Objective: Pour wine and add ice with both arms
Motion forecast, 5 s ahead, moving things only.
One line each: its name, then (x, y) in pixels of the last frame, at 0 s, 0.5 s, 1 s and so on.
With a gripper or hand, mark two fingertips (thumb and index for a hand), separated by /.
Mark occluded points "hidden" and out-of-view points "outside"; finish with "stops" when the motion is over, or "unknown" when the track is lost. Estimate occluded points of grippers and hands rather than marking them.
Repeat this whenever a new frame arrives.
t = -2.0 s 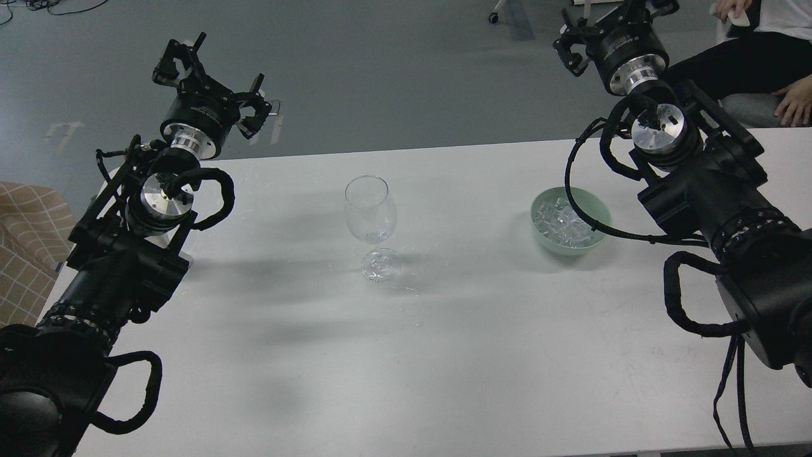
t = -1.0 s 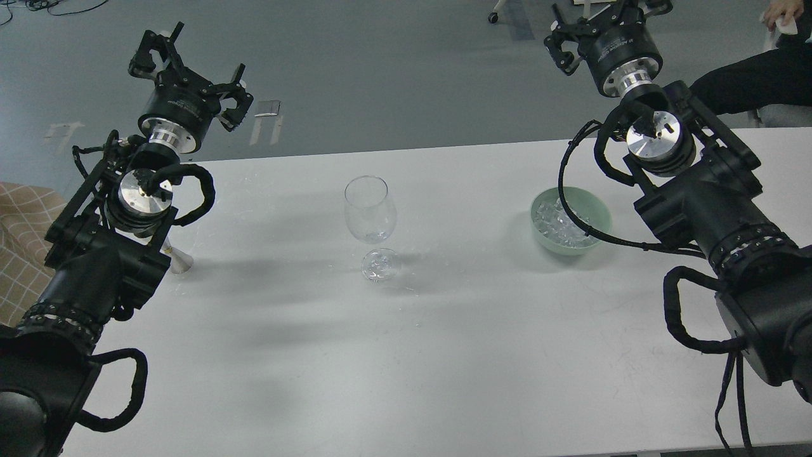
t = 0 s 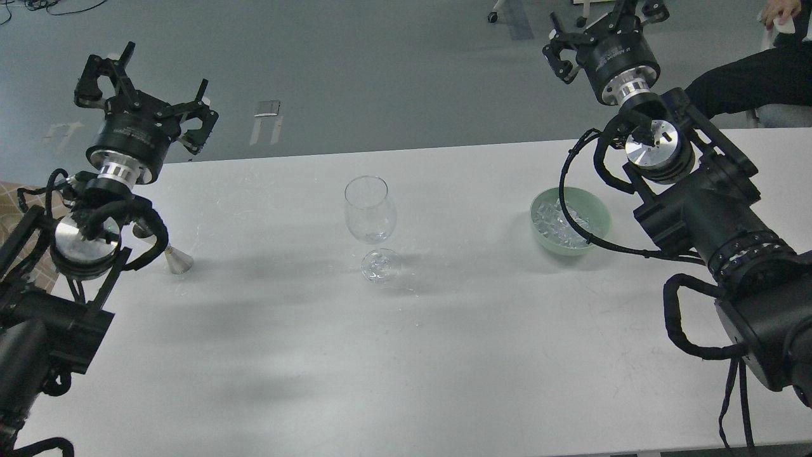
metal jigger: (164, 244) (164, 244) (164, 244) (164, 244) (163, 243) (158, 240) (154, 237) (148, 225) (140, 208) (132, 191) (122, 175)
robot's left gripper: (127, 51)/(196, 83) (83, 154)/(144, 172) (121, 245)/(170, 253) (143, 259)/(177, 262) (136, 246)/(169, 248) (135, 236)/(168, 238) (138, 220)/(164, 221) (138, 216)/(162, 217) (131, 194)/(148, 195) (125, 180)/(141, 181) (116, 168)/(130, 169)
robot's right gripper: outside/(555, 17) outside/(554, 33) outside/(557, 41) stops

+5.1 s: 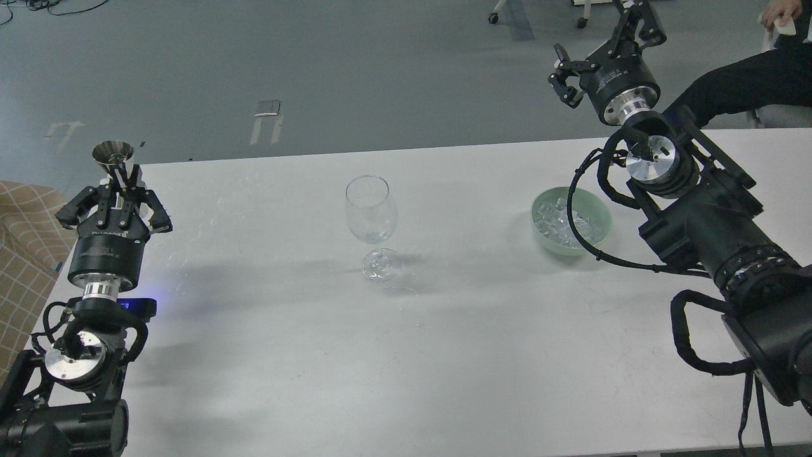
metal jigger: (121, 173) (184, 164) (242, 160) (291, 154) (304, 154) (308, 149) (305, 138) (299, 124) (299, 121) (309, 124) (310, 123)
robot's left gripper: (121, 168)/(135, 169) (189, 160)/(202, 162) (245, 154)/(258, 158) (292, 147)/(304, 153) (306, 146)/(317, 153) (310, 145)/(320, 154) (301, 120)/(310, 131) (297, 104)/(305, 116) (298, 99)/(306, 111) (304, 103)/(310, 115) (306, 97)/(309, 109)
robot's right gripper: (611, 2)/(559, 46) (617, 4)/(565, 49) (633, 6)/(580, 50) (638, 7)/(584, 51) (640, 8)/(587, 52) (644, 8)/(590, 52) (651, 6)/(596, 50) (656, 5)/(601, 49) stops

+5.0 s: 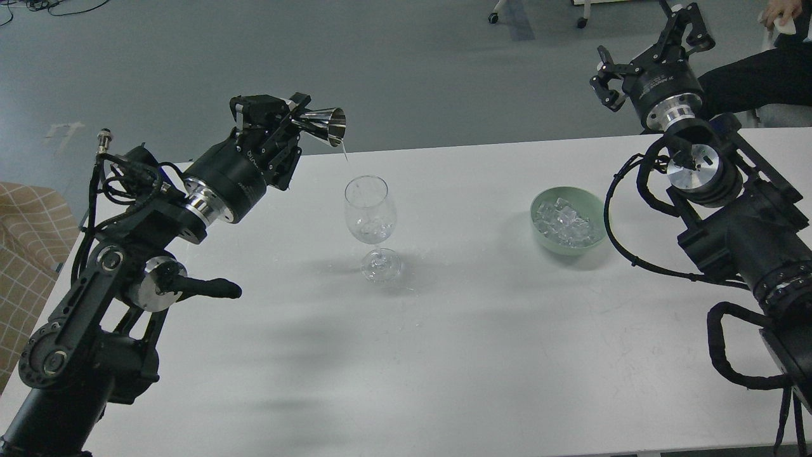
metal jigger: (310, 123) (318, 127) (291, 131) (232, 152) (190, 191) (180, 189) (168, 197) (178, 211) (185, 217) stops
robot's left gripper: (307, 98)/(310, 110) (316, 99)/(317, 111) (290, 111)/(293, 123) (221, 128)/(233, 138) (189, 185)/(201, 190) (172, 186)/(185, 186) (162, 194)/(183, 192) (162, 197)/(191, 194) (154, 191)/(191, 188) (139, 141)/(192, 140) (138, 51)/(198, 83)
robot's right gripper: (659, 4)/(603, 48) (660, 4)/(604, 48) (668, 4)/(611, 48) (660, 8)/(605, 52) (661, 18)/(608, 61) (661, 22)/(609, 66) (654, 17)/(604, 63) (654, 17)/(605, 64) (652, 21)/(603, 67) (667, 15)/(616, 61) outside/(629, 18)

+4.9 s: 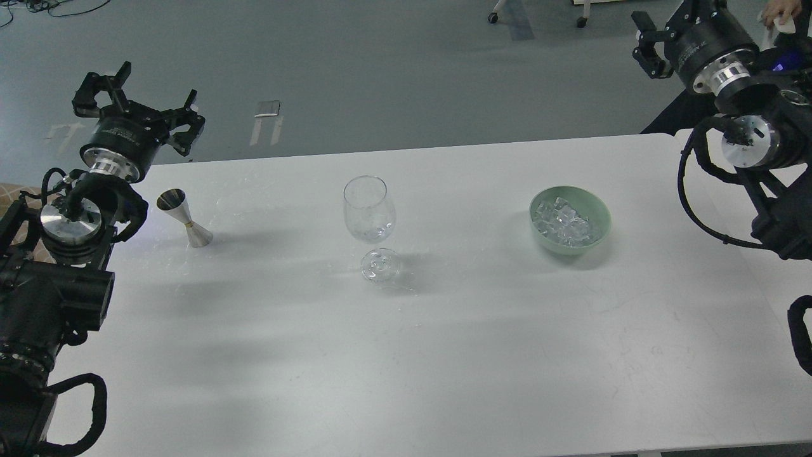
clear ice cube: (560, 212) (560, 212) (560, 212) (560, 212) (560, 212) (560, 212) (561, 209) (506, 169) (447, 127) (360, 165) (338, 168)
human hand on the right: outside outside outside outside outside (806, 95)/(799, 114) (801, 78)/(795, 103) outside outside outside outside
robot's left gripper: (133, 62)/(193, 90) (151, 48)/(208, 84) (163, 56)/(219, 92) (164, 59)/(221, 93) (159, 62)/(218, 95) (148, 62)/(209, 91) (150, 64)/(210, 94) (146, 64)/(207, 94) (138, 62)/(199, 92) (107, 58)/(173, 87) (102, 56)/(168, 84)
robot's right gripper: outside/(634, 13) (594, 14)/(625, 40) (571, 165)/(608, 155) (564, 197)/(601, 183) (549, 213)/(575, 203) (555, 216)/(569, 211) (560, 218)/(562, 217) (557, 173)/(557, 173) (434, 128)/(434, 128) (351, 170)/(351, 170) (328, 170)/(335, 167)

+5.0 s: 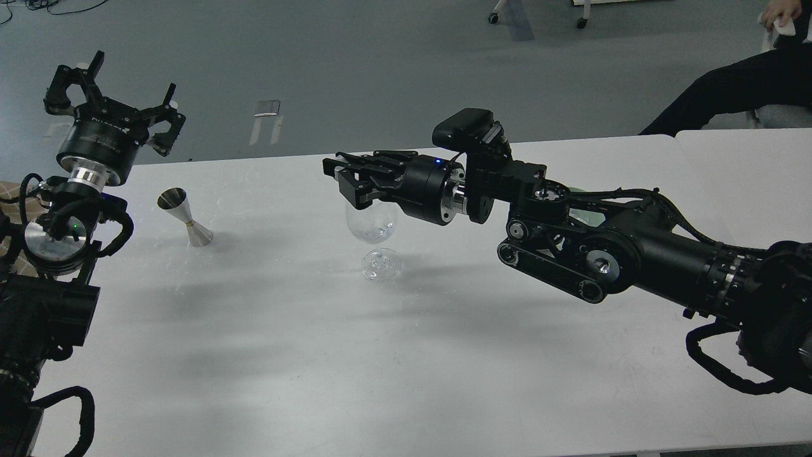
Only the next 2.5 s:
clear ice cube: (336, 168) (345, 166) (359, 199) (372, 230) stops
robot's left gripper: (102, 56)/(168, 84) (106, 57)/(172, 86) (106, 58)/(172, 86) (108, 58)/(173, 87) (138, 54)/(197, 87) (141, 41)/(206, 72)
robot's right gripper: (328, 170)/(335, 167) (333, 169)/(344, 163) (328, 174)/(353, 161) (329, 43)/(371, 52) outside outside/(568, 13)

